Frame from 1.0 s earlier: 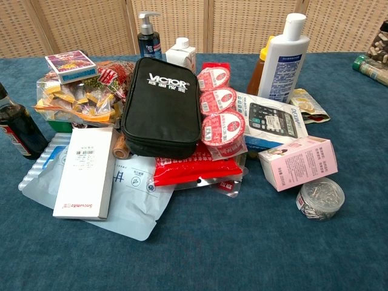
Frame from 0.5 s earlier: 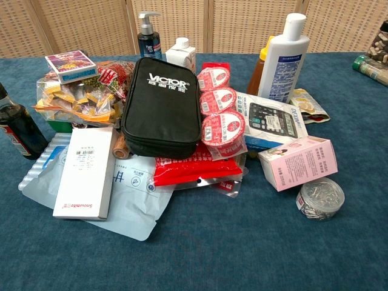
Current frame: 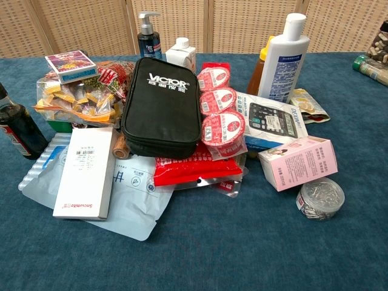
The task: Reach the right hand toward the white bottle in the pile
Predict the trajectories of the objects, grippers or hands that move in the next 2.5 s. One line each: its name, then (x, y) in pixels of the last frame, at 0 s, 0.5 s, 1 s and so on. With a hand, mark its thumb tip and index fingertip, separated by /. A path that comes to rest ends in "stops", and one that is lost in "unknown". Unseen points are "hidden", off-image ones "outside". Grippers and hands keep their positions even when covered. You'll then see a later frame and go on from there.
white bottle with blue label: (283, 64) (283, 64) (283, 64) (283, 64) (285, 64) (292, 67)
five-fingered robot hand: outside (341, 63)/(350, 26) (301, 59)/(310, 24) (286, 57)/(294, 20) (279, 61)/(291, 28) (280, 56)/(298, 34)

